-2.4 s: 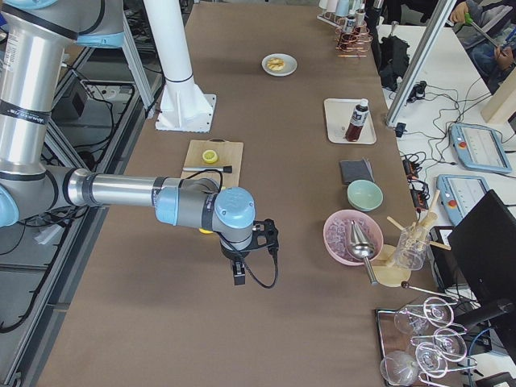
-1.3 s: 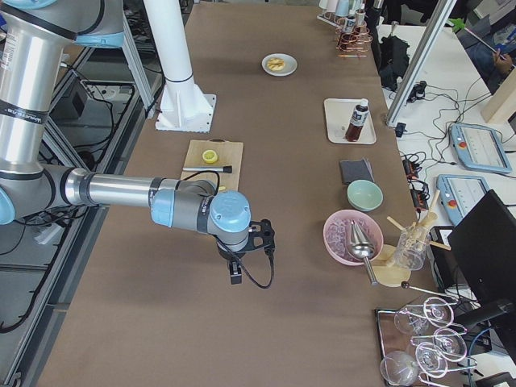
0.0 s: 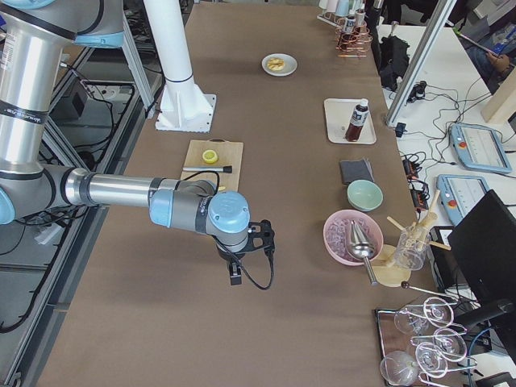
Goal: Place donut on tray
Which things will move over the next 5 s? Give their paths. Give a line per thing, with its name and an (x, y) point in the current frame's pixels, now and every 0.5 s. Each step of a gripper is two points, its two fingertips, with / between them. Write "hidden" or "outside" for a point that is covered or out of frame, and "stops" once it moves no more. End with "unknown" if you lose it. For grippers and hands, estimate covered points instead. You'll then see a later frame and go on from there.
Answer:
robot's left gripper: outside/(265, 5) outside/(265, 6) (271, 8)/(269, 14) (278, 28)/(275, 34) (279, 46)/(278, 52) (280, 55)/(279, 59) (281, 56)/(280, 60) (280, 58)/(280, 60) stops

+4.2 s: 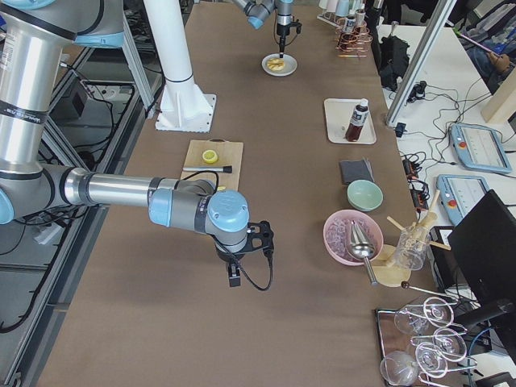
white plate with donut: (279, 65) (281, 67) (283, 69) (291, 72) (312, 80) (334, 87) (343, 100) (345, 105) (346, 108) stops
robot's left gripper: (280, 59)/(280, 61) (279, 60)/(279, 61) (279, 61)/(279, 61) (286, 65)/(286, 65) (306, 76)/(306, 76) (322, 79)/(323, 80) (330, 91)/(331, 91) (334, 97)/(335, 97) (332, 103)/(332, 103) (331, 104)/(332, 104) (328, 94)/(336, 97)

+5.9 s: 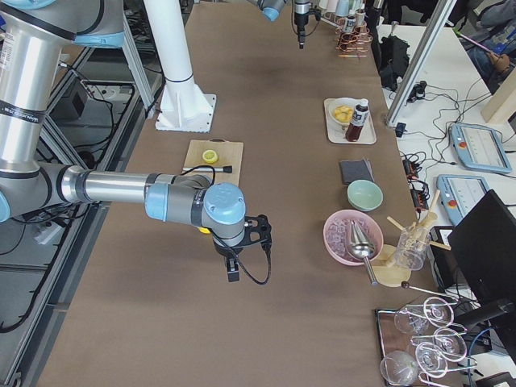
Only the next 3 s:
robot's left gripper: (298, 47)/(300, 53) (286, 23)/(283, 30) (277, 12)/(273, 18) (274, 9)/(270, 15) stops
robot's right gripper: (230, 247)/(233, 276) (229, 247)/(233, 276) (229, 247)/(233, 276) (233, 244)/(237, 273) (241, 242)/(246, 271) (252, 244)/(257, 272) (254, 242)/(259, 270)

